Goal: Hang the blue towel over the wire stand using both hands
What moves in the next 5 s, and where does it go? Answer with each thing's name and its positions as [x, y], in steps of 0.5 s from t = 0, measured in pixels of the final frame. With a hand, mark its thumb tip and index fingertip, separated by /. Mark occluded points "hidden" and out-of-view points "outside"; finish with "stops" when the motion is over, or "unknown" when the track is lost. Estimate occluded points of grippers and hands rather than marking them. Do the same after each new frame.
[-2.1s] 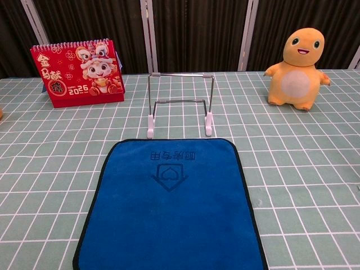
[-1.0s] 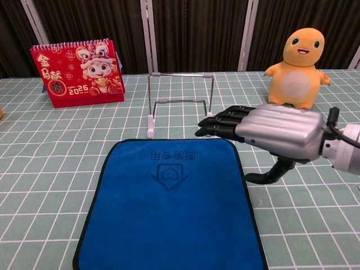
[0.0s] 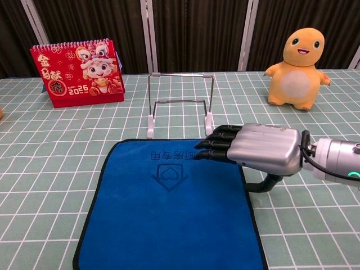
left robot hand: outside outside outside outside outside outside [40, 170]/[62, 140] [90, 188]/[111, 161] [97, 196]/[118, 170] [107, 195]/[129, 171] [111, 193]/[131, 173]
right robot hand: [244, 187]/[194, 157] [249, 192]/[197, 164] [242, 192]/[194, 167] [231, 183]/[202, 171] [224, 173]/[215, 176] [223, 171]/[215, 175] [222, 169]/[213, 172] [219, 167]/[210, 170] [220, 165]/[211, 169] stops

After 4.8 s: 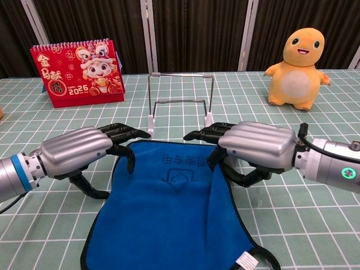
blue towel: [172, 205] [173, 205] [174, 204] [176, 201] [170, 146] [160, 92] [161, 66] [157, 33] [156, 51] [159, 77] [164, 86]
left robot hand: [109, 195]/[130, 172] [114, 191]/[132, 174] [120, 183]/[129, 179] [125, 172]/[133, 170] [111, 116]/[120, 110] [93, 62]/[102, 51] [103, 34]/[111, 18] outside [96, 22]/[101, 2] [96, 49]/[102, 38] [99, 60]/[103, 48]
right robot hand: [222, 165]/[213, 169] [223, 164]/[215, 169] [227, 163]/[218, 168] [230, 155]/[220, 161] [228, 83]/[216, 89] [227, 35]/[214, 35] [217, 7]/[204, 2] outside [220, 7]/[210, 3] [224, 41]/[214, 39] [229, 62]/[219, 49]

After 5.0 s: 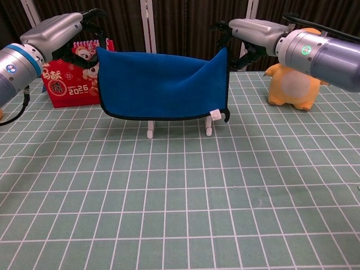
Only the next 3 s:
blue towel: [164, 86] [166, 90] [159, 101] stops
left robot hand: [99, 60]/[103, 48] [102, 65]/[106, 56] [100, 80]/[109, 67] [98, 92]/[109, 37] [56, 89]/[65, 28] [4, 89]/[14, 18] outside
right robot hand: [229, 62]/[219, 49] [231, 67]/[220, 55] [230, 84]/[218, 65] [236, 92]/[214, 49] [268, 88]/[243, 37] [341, 84]/[313, 12] outside

